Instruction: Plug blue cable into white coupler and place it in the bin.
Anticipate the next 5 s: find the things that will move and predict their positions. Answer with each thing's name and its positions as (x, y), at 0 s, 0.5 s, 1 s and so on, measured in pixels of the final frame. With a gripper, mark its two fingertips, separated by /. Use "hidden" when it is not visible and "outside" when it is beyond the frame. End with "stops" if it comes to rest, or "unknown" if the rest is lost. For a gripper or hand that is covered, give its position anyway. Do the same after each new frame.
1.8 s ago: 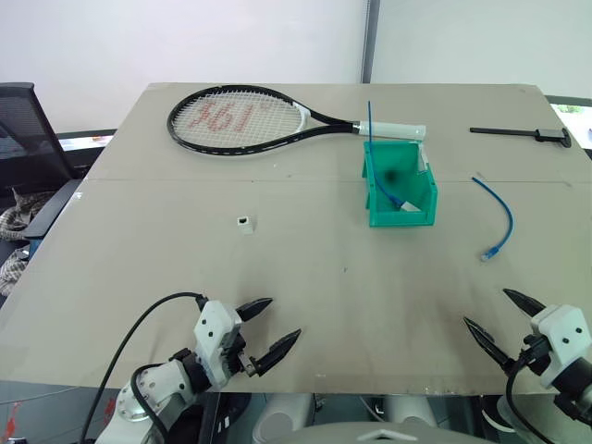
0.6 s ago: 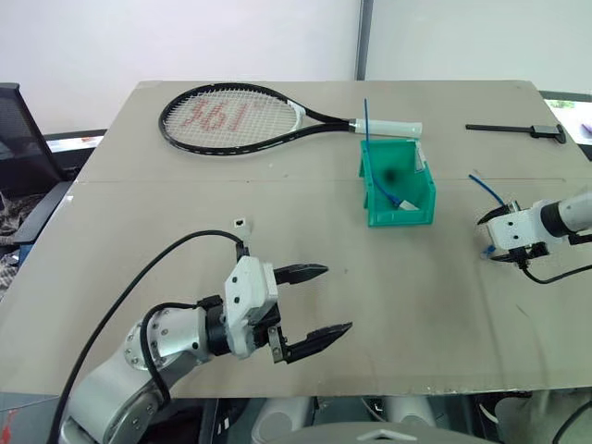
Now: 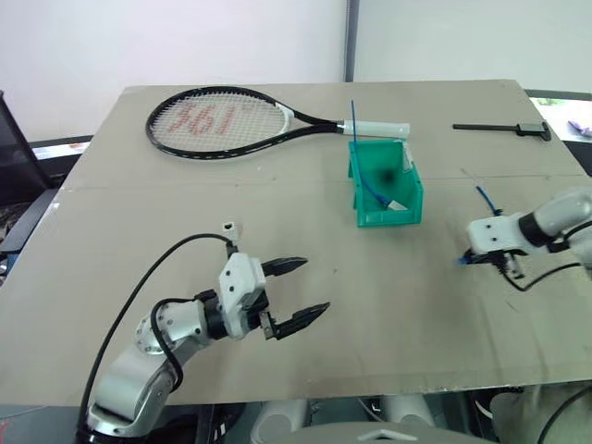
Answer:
blue network cable: (490, 230) (388, 250) (390, 251) (392, 253) (400, 248) (430, 224) (447, 206) (451, 203) (453, 197) (444, 198) (438, 198)
left gripper: (308, 260)/(330, 302) (290, 261)/(312, 301) (314, 261)/(328, 289) (337, 262)/(344, 276) (356, 257)/(359, 264) (373, 235)/(376, 245) (382, 221)/(385, 233) (376, 218)/(381, 234) (359, 204)/(367, 235) (271, 212)/(286, 239) (205, 214)/(225, 240)
right gripper: (463, 256)/(465, 263) (352, 265)/(353, 269) (393, 266)/(381, 283) (434, 267)/(408, 297) (449, 267)/(417, 296) (421, 243)/(403, 252) (400, 227)/(392, 225) (396, 222)/(389, 223) (394, 216)/(388, 219) (389, 218)/(383, 222) (386, 220)/(380, 224)

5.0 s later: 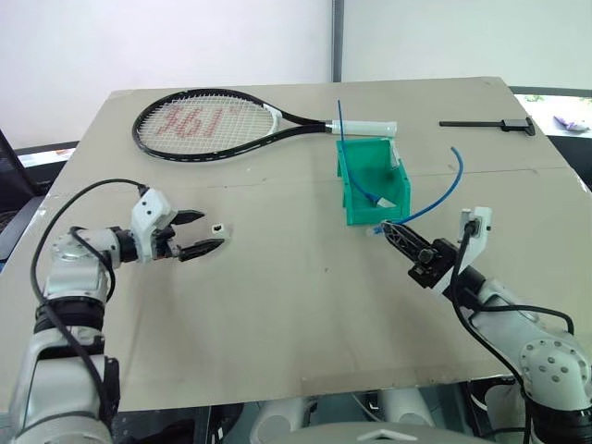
blue network cable: (438, 198) (445, 197) (452, 196) (406, 171) (338, 183) (317, 193) (308, 200) (304, 201) (301, 201) (299, 203) (308, 202)
white coupler: (220, 231) (251, 228) (282, 226) (328, 253) (335, 256) stops
left gripper: (205, 214)/(225, 240) (247, 219)/(260, 236) (288, 224)/(295, 233) (332, 252)/(338, 263) (339, 254)/(344, 265) stops
right gripper: (386, 220)/(380, 224) (393, 223)/(388, 228) (401, 227)/(395, 231) (375, 225)/(370, 232) (342, 236)/(340, 244) (335, 240)/(334, 249) (333, 241)/(333, 251) stops

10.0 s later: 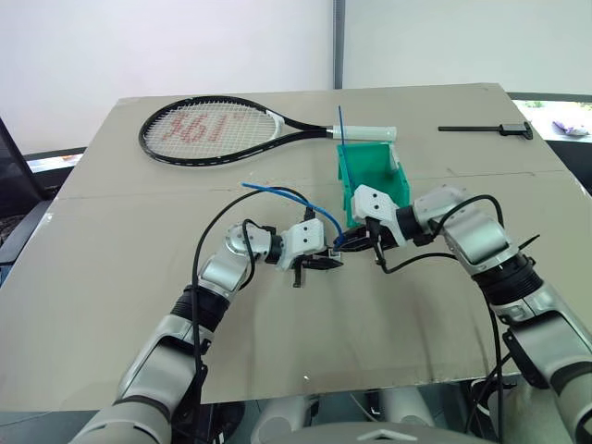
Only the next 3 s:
blue network cable: (306, 204) (295, 211) (288, 212) (318, 122) (317, 105) (353, 136) (381, 159)
white coupler: (335, 255) (334, 256) (330, 251) (376, 182) (368, 176) (360, 186) (358, 191)
left gripper: (338, 253)/(343, 264) (338, 253)/(343, 264) (334, 249)/(340, 260) (381, 184)/(389, 193) (377, 163)/(384, 169) (319, 179)/(335, 193) (260, 210)/(284, 229)
right gripper: (334, 241)/(333, 250) (328, 242)/(328, 252) (340, 203)/(331, 235) (413, 210)/(387, 237) (462, 226)/(425, 244) (457, 230)/(422, 249) (443, 239)/(414, 261)

